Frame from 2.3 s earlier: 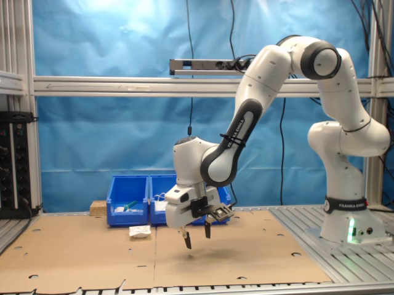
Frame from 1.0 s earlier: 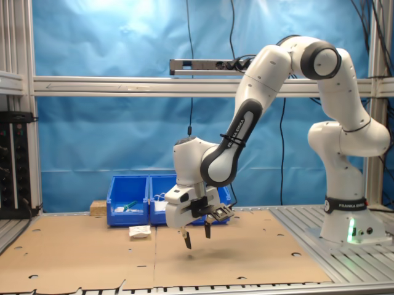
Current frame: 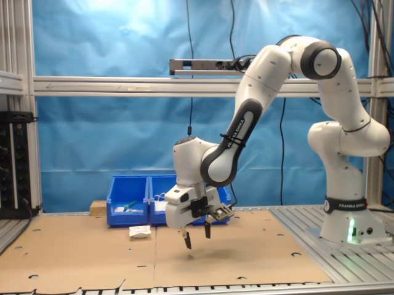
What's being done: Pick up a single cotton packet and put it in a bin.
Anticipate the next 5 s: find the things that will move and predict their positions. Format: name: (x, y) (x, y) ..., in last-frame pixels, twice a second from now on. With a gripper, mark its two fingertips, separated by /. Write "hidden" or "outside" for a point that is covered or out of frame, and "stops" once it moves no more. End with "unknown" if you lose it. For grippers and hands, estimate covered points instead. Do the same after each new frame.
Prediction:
gripper: (190, 248)/(208, 238) (190, 248)/(208, 238) (187, 246)/(206, 236) (175, 234)/(194, 226) (150, 209)/(171, 205) (127, 189)/(150, 187) (122, 189)/(145, 186) (125, 190)/(149, 188) (126, 194)/(150, 192) (129, 207)/(153, 204) (131, 221)/(155, 218)

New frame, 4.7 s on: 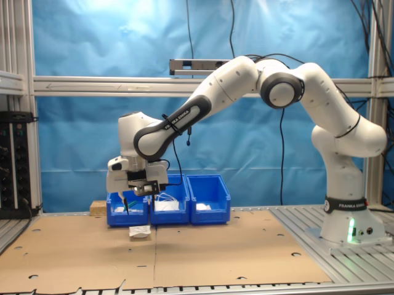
gripper: (129, 213)/(153, 210) (132, 224)/(155, 221) (128, 228)/(151, 225) (128, 234)/(151, 231) (128, 236)/(151, 232) (128, 235)/(151, 232) (128, 235)/(151, 232) (128, 235)/(151, 232) (128, 235)/(151, 232) (128, 235)/(151, 232) (135, 234)/(145, 233)

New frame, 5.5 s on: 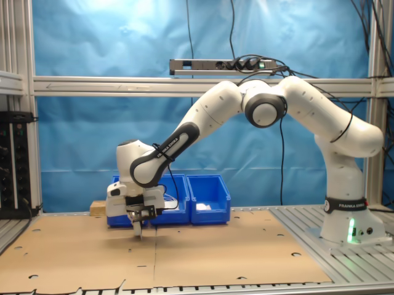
white cotton packet: (137, 228) (137, 228) (137, 228) (142, 204) (146, 181) (160, 164) (189, 158) (204, 156) stops
gripper: (138, 234)/(141, 233) (138, 234)/(141, 233) (138, 234)/(141, 233) (137, 231)/(140, 230) (136, 200)/(140, 199) (161, 169)/(164, 168) (192, 165)/(195, 165) (201, 165)/(203, 164) stops

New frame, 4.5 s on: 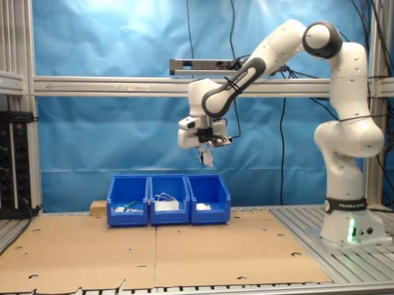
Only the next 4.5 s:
white cotton packet: (207, 157) (206, 157) (206, 157) (210, 204) (211, 208) stops
gripper: (204, 164)/(206, 164) (203, 164)/(205, 164) (203, 164)/(205, 163) (199, 165)/(208, 162) (195, 166)/(211, 161) stops

